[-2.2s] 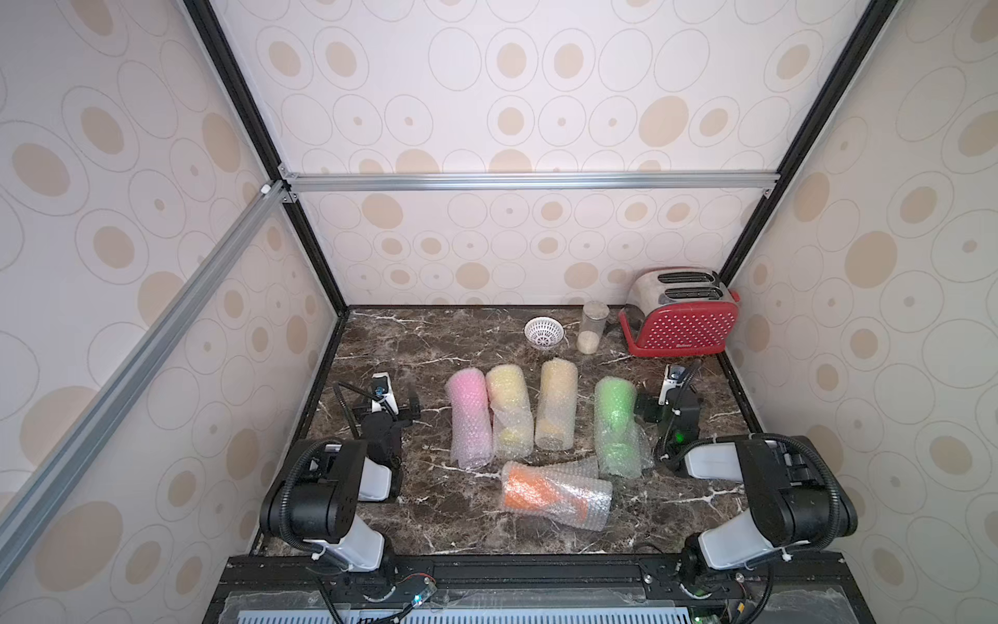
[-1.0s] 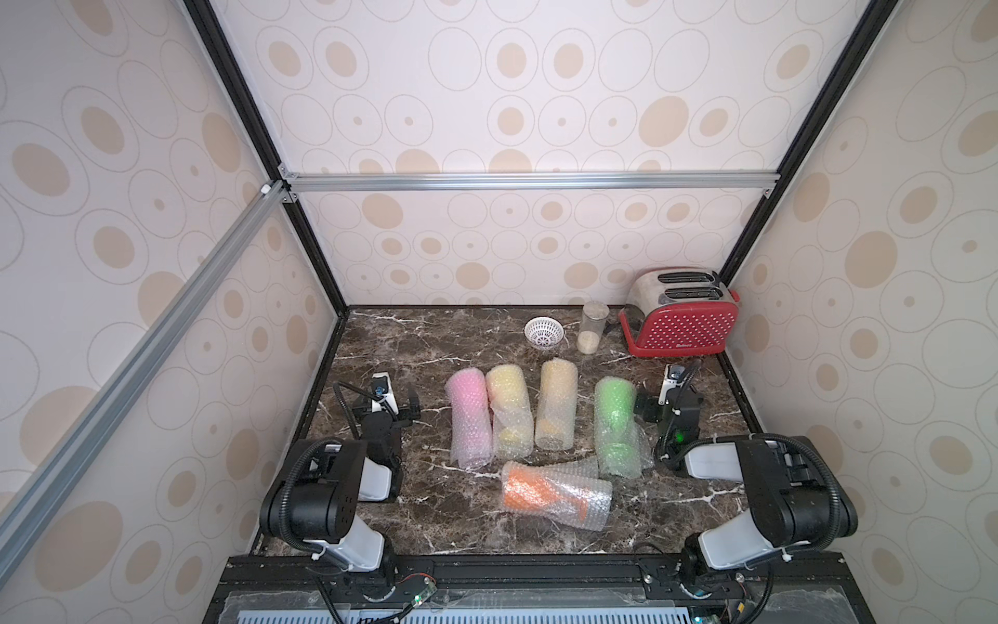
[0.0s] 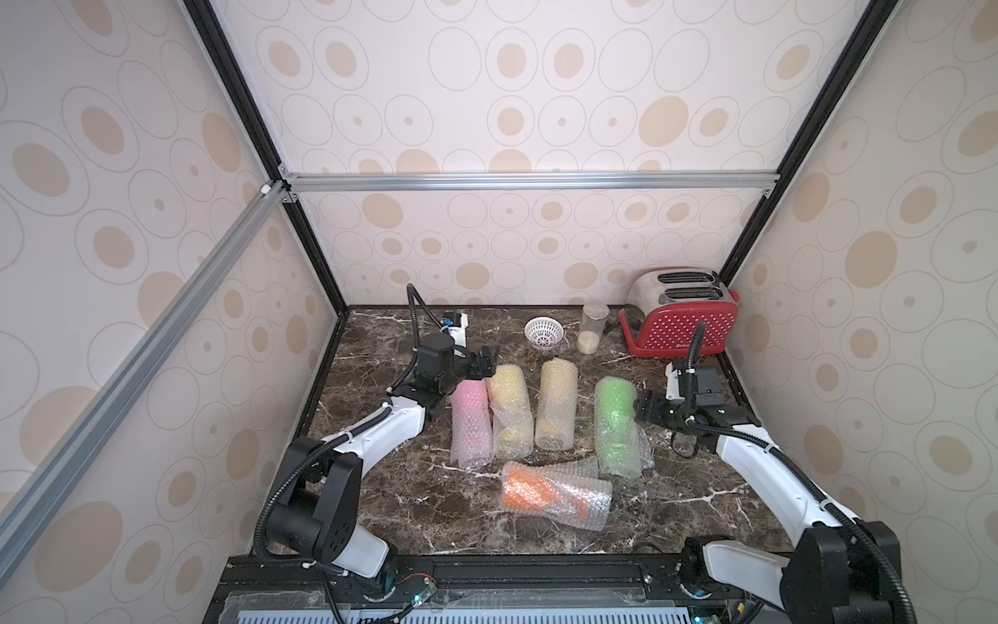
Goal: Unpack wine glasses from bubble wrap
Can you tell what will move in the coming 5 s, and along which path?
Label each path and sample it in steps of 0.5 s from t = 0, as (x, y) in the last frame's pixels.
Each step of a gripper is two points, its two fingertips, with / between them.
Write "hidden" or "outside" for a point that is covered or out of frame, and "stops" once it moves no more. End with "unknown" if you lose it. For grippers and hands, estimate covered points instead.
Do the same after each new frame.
robot's left gripper: (466, 346)/(498, 347) (539, 364)/(568, 368) (565, 377)/(593, 381) (595, 386)/(623, 391) (600, 417)/(614, 421) (607, 417)/(608, 417) (608, 418)/(609, 418) (594, 414)/(611, 417) (591, 396)/(614, 399) (595, 404)/(615, 407) (603, 414)/(606, 414)
robot's right gripper: (637, 401)/(665, 409) (619, 428)/(638, 437) (608, 422)/(624, 431) (633, 429)/(655, 440) (633, 430)/(653, 441) (629, 432)/(646, 441) (626, 427)/(638, 433) (626, 422)/(626, 422) (629, 412)/(629, 412) (620, 417)/(620, 417) (618, 416)/(619, 416)

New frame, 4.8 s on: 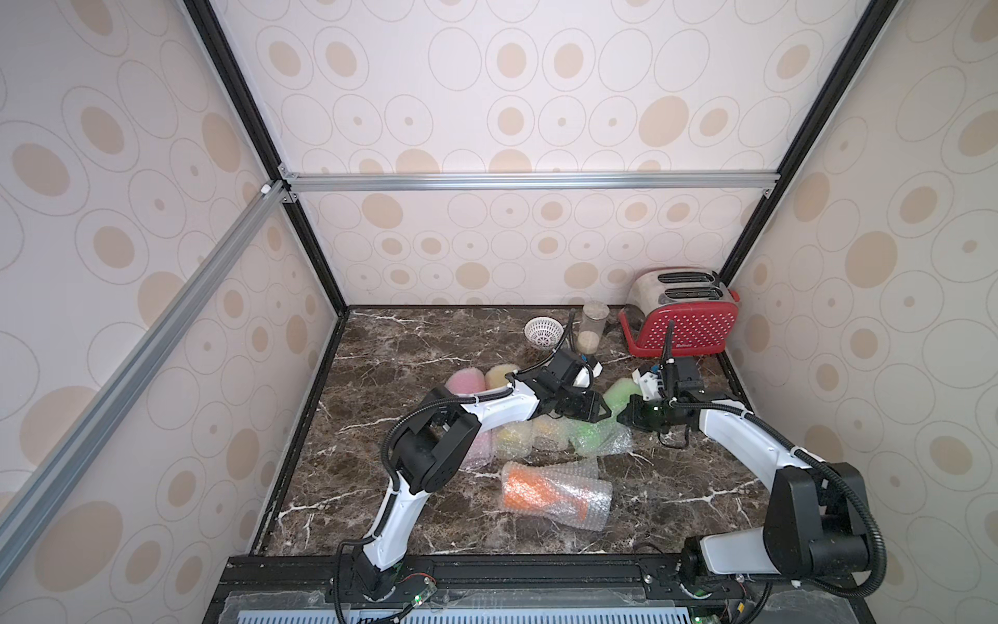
robot's right gripper: (619, 417)/(619, 417) (616, 415)/(622, 416) (620, 419)/(631, 420) (622, 412)/(632, 414) (621, 406)/(632, 408) (618, 395)/(628, 397) (615, 391)/(626, 393) (613, 385)/(624, 389) (614, 383)/(623, 388) stops

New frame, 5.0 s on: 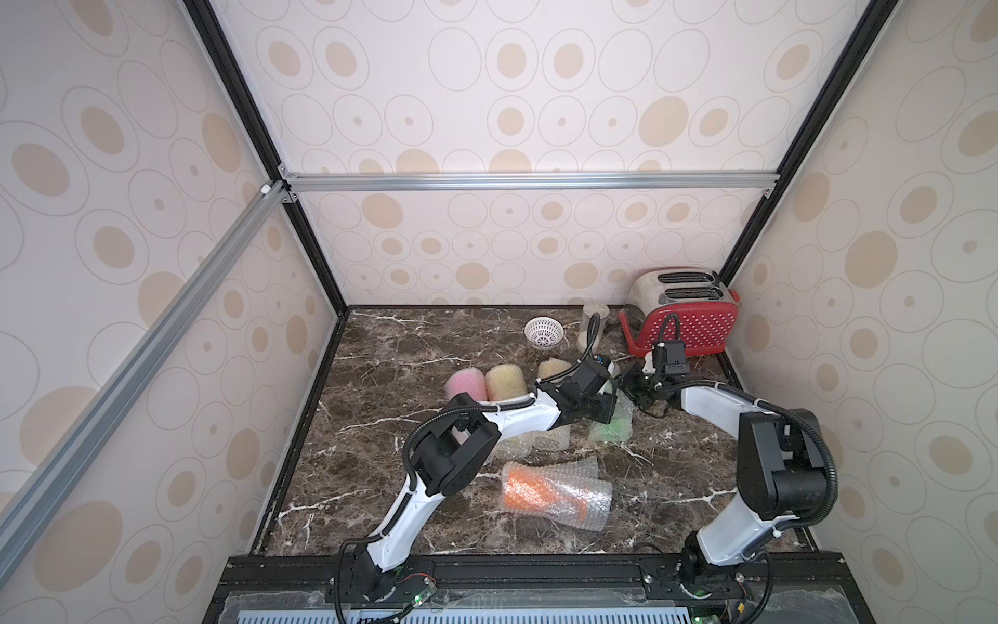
green plastic wine glass: (605, 401) (618, 420) (618, 420) (618, 420) (618, 419) (617, 417) (616, 412) stops
clear bubble wrap sheet: (610, 404) (632, 421) (635, 423) (631, 423) (628, 422) stops
robot's left gripper: (612, 407)/(614, 408) (623, 428)/(624, 428) (622, 427)/(623, 427) (619, 424)/(620, 425) (617, 423)/(618, 424) (605, 420)/(613, 422) (592, 409)/(610, 413) (599, 403)/(619, 406) (610, 414)/(619, 416) (607, 416)/(608, 416) (592, 413)/(593, 413)
robot's right gripper: (614, 376)/(621, 384) (622, 354)/(628, 362) (652, 352)/(666, 362) (647, 399)/(662, 408) (642, 413)/(649, 418) (646, 415)/(646, 415) (644, 406)/(644, 406) (639, 396)/(639, 396) (635, 396)/(635, 396) (650, 408)/(650, 408) (672, 420)/(672, 420)

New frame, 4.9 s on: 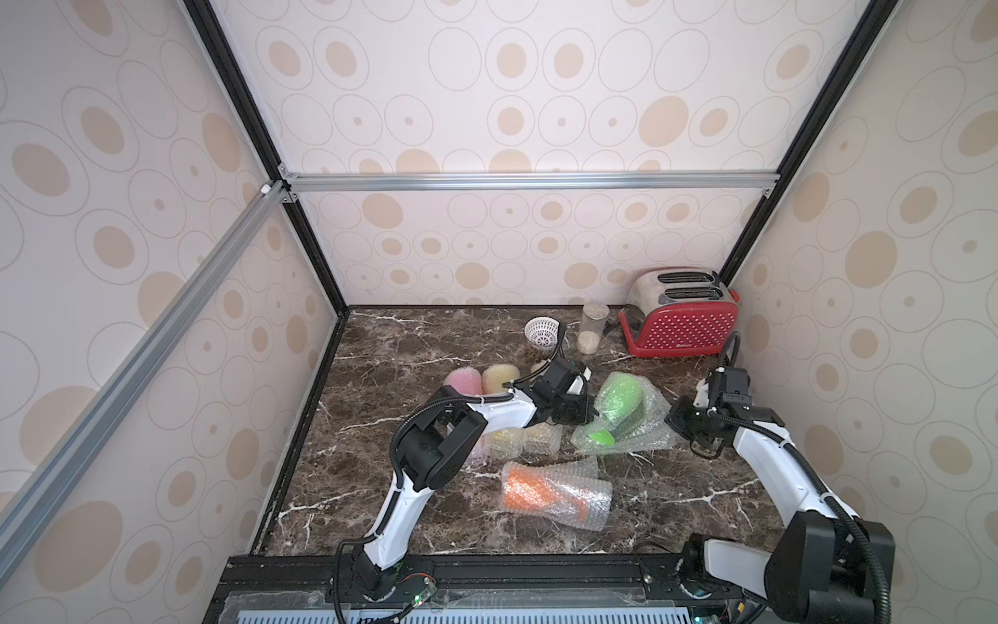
clear bubble wrap sheet: (625, 417) (621, 412) (617, 412) (617, 412) (622, 412) (637, 405) (641, 410) (652, 422) stops
robot's left gripper: (596, 414)/(597, 414) (584, 404)/(598, 404) (605, 379)/(628, 387) (603, 402)/(618, 408) (605, 402)/(606, 403) (587, 398)/(588, 398) (584, 400)/(597, 400) (594, 370)/(614, 373) (605, 386)/(628, 393) (615, 363)/(640, 371) (612, 376)/(637, 384)
robot's right gripper: (671, 419)/(671, 419) (662, 409)/(662, 409) (650, 400)/(650, 400) (648, 400)/(648, 400) (661, 408)/(661, 408) (692, 420)/(692, 420) (685, 421)/(696, 428) (690, 402)/(716, 419) (675, 402)/(691, 413) (649, 407)/(660, 415) (629, 397)/(639, 405)

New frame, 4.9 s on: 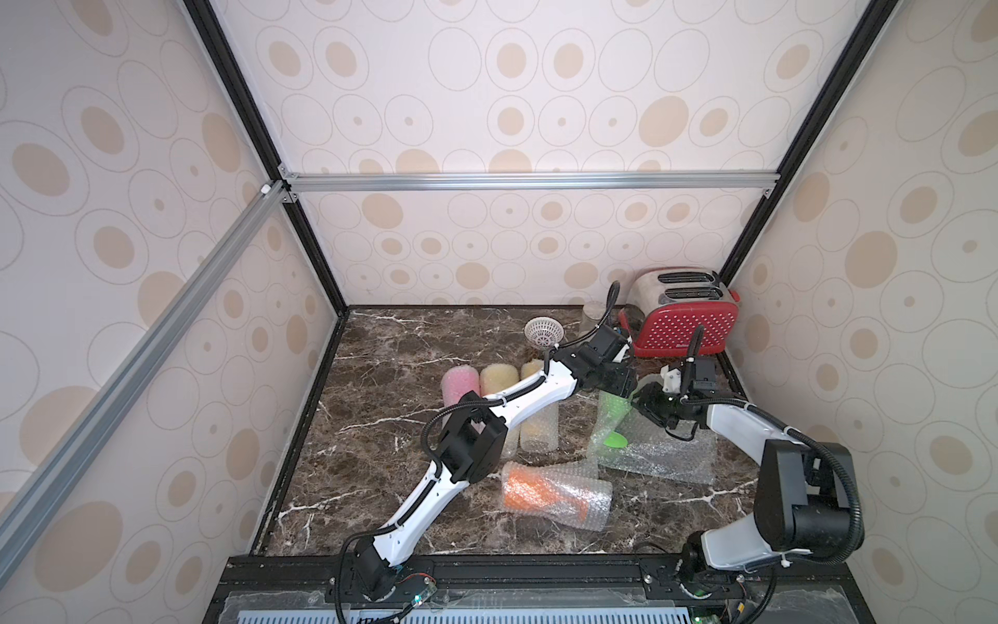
green plastic wine glass: (618, 409) (616, 408) (615, 407) (617, 407) (620, 407) (623, 407) (628, 407) (630, 408) (644, 409) (653, 397) (619, 389)
robot's left gripper: (613, 376)/(637, 384) (614, 381)/(619, 382) (605, 382)/(606, 382) (589, 385)/(591, 385) (582, 389)/(583, 389) (580, 383)/(581, 384) (591, 380)/(592, 380) (591, 380)/(594, 380) (590, 382)/(592, 382) (581, 383)/(595, 384) (563, 342)/(580, 342)
robot's right gripper: (631, 398)/(641, 407) (624, 399)/(635, 407) (642, 409)/(654, 417) (652, 419)/(663, 427) (665, 426)/(676, 435) (671, 423)/(682, 433) (645, 411)/(658, 418) (629, 423)/(640, 428) (638, 427)/(643, 429) (648, 415)/(654, 417) (614, 408)/(619, 408)

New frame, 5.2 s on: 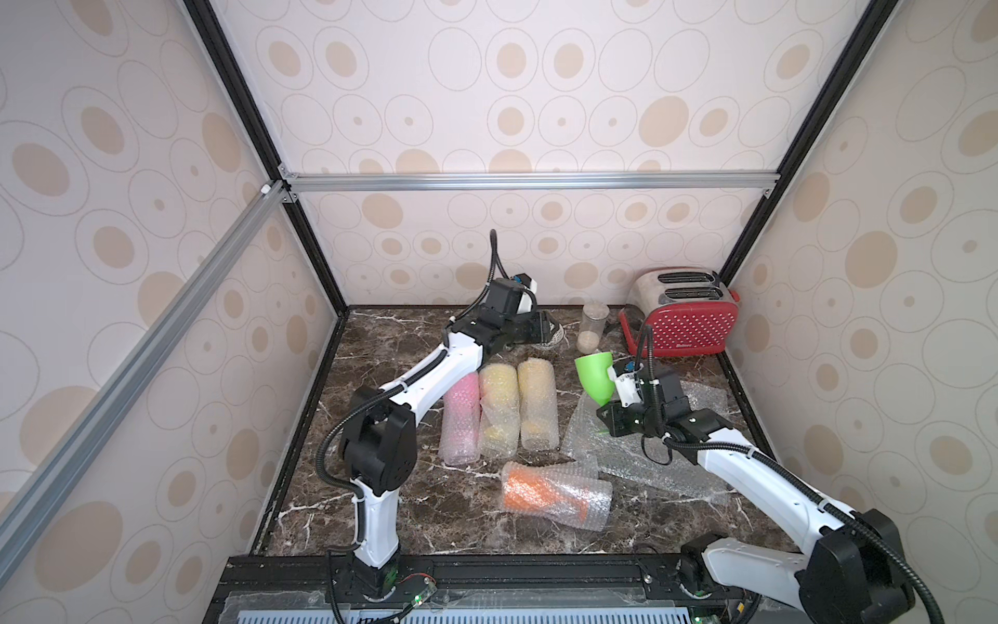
green plastic wine glass: (600, 388) (562, 397) (552, 399) (551, 399) (548, 399) (543, 401) (541, 389) (511, 348) (438, 312) (377, 323) (360, 339)
robot's left gripper: (541, 328)/(559, 326) (526, 348)/(542, 348) (508, 361)/(523, 361) (511, 375)/(523, 374) (517, 380)/(524, 380) (522, 383)/(523, 383) (519, 371)/(520, 371) (502, 339)/(503, 339) (406, 298)/(407, 298) (351, 322)/(352, 321) (332, 341)/(333, 341)
robot's right gripper: (598, 411)/(603, 410) (563, 419)/(567, 415) (562, 419)/(566, 415) (560, 415)/(564, 411) (556, 414)/(560, 410) (558, 416)/(562, 411) (556, 416)/(570, 401) (565, 395)/(583, 380) (578, 393)/(596, 383) stops

